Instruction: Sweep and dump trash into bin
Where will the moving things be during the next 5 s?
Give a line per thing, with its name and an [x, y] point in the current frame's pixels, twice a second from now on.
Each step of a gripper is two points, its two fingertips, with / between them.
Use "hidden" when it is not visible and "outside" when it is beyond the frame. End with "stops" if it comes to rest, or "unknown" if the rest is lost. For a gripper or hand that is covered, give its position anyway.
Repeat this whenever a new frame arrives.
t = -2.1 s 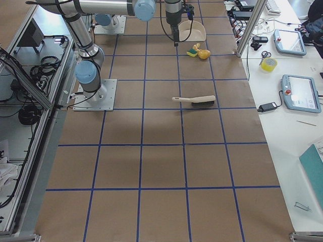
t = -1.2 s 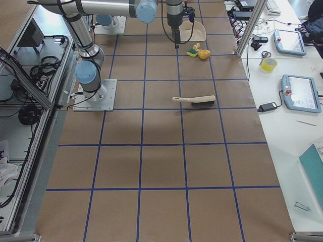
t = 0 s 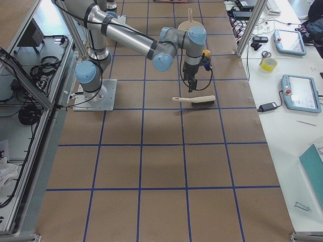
cream hand brush with black bristles: [195, 100] [195, 100] [195, 100] [195, 100] [196, 99] [197, 98] [198, 96] [200, 88] [203, 76] [200, 69] [197, 62]
robot's left gripper: outside outside/[184, 3] [194, 7]/[185, 8] [194, 11]/[185, 11] [194, 12]/[185, 12] [194, 14]/[184, 14] [193, 15]/[183, 15] [193, 16]/[183, 16] [191, 17]/[185, 17] stops
robot's right gripper: [185, 81]/[190, 92] [181, 89]/[186, 100] [179, 93]/[183, 104] [178, 95]/[182, 106] [178, 97]/[181, 106] [179, 100]/[180, 103] [180, 99]/[181, 102] [185, 88]/[185, 91] [188, 75]/[188, 77] [186, 63]/[186, 66] [182, 58]/[182, 61]

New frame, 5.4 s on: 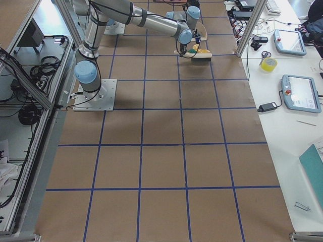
cream hand brush with black bristles: [194, 56] [191, 48] [187, 40] [184, 33] [184, 29] [188, 30] [195, 36] [202, 42] [206, 47] [208, 46] [208, 45]
yellow and green sponge: [192, 51] hidden hidden [184, 32] stops
round orange-yellow toy food: [204, 53] [205, 46] [206, 41] stops
small tan bread piece: [196, 47] hidden hidden [192, 32] stops
robot's right gripper: [181, 54]/[181, 57] [179, 48]/[179, 50] [175, 39]/[175, 41] [171, 31]/[170, 33] [169, 25]/[168, 27] [174, 27]/[173, 30] [182, 35]/[182, 37] [189, 42]/[189, 45] [192, 48]/[193, 50] [194, 48]/[196, 50] [197, 48]/[198, 50]

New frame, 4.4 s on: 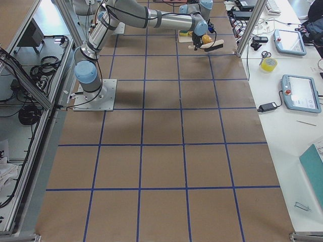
cream hand brush with black bristles: [207, 46] [208, 45] [207, 43] [202, 40] [196, 36] [193, 34] [197, 34] [195, 38] [194, 41] [191, 40] [189, 36]
round orange-yellow toy food: [206, 39] [206, 39] [204, 38] [200, 36] [196, 34] [193, 34] [194, 39] [194, 38] [193, 37] [194, 36] [195, 34]
robot's right gripper: [194, 48]/[196, 50] [197, 48]/[198, 50] [195, 46]/[196, 48] [189, 42]/[191, 44] [182, 38]/[184, 40] [180, 34]/[181, 36] [184, 35]/[185, 37] [183, 36]/[184, 38] [181, 40]/[182, 42] [178, 38]/[178, 40] [176, 32]/[175, 34]

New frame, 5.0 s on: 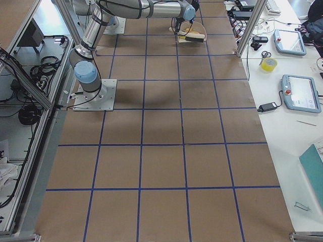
cream hand brush with black bristles: [189, 36] [186, 31] [186, 32] [189, 38] [194, 51] [199, 64] [201, 79] [200, 94] [198, 96] [197, 99] [196, 100]
beige dustpan: [192, 30] [192, 30] [192, 30] [192, 28] [192, 18] [191, 8] [191, 3] hidden hidden hidden hidden
yellow and green sponge: [183, 35] [182, 35] [182, 34] [182, 32] [182, 22] [181, 12] [181, 7] hidden hidden hidden hidden
round orange-yellow toy food: [195, 34] [196, 31] [197, 30] [196, 27] [196, 17] [195, 8] [195, 3] hidden hidden hidden hidden
small tan bread piece: [189, 31] [189, 31] [189, 31] [189, 29] [189, 20] [188, 11] [188, 6] hidden hidden hidden hidden
robot's left gripper: [190, 18]/[187, 18] [190, 18]/[187, 18] [191, 18]/[187, 18] [191, 17]/[187, 18] [192, 15]/[188, 15] [190, 3]/[187, 4] outside outside outside outside outside
robot's right gripper: [176, 32]/[175, 34] [174, 27]/[173, 29] [173, 26]/[172, 28] [175, 33]/[175, 35] [181, 41]/[181, 43] [184, 58]/[184, 60] [186, 80]/[187, 83] [183, 93]/[183, 96] [180, 97]/[181, 100] stops

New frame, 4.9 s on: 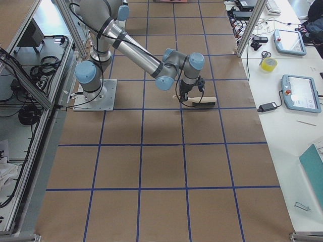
beige dustpan: hidden hidden hidden hidden hidden hidden hidden hidden hidden [198, 10] [198, 19]
robot's left gripper: outside outside outside outside outside outside outside outside outside [197, 1]/[194, 1] [199, 13]/[196, 13]
robot's right gripper: [180, 99]/[180, 102] [180, 96]/[181, 104] [182, 86]/[184, 98] [183, 67]/[184, 79] [182, 56]/[184, 67] [179, 47]/[183, 57] [179, 45]/[183, 55] [178, 40]/[181, 50] [173, 38]/[177, 48] [174, 42]/[177, 51] [174, 42]/[177, 51]

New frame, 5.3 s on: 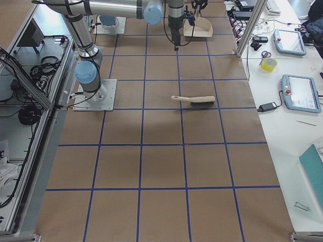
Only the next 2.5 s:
robot's left gripper: [198, 14]/[195, 14] [196, 16]/[192, 16] [198, 13]/[190, 13] [196, 6]/[186, 7] outside outside

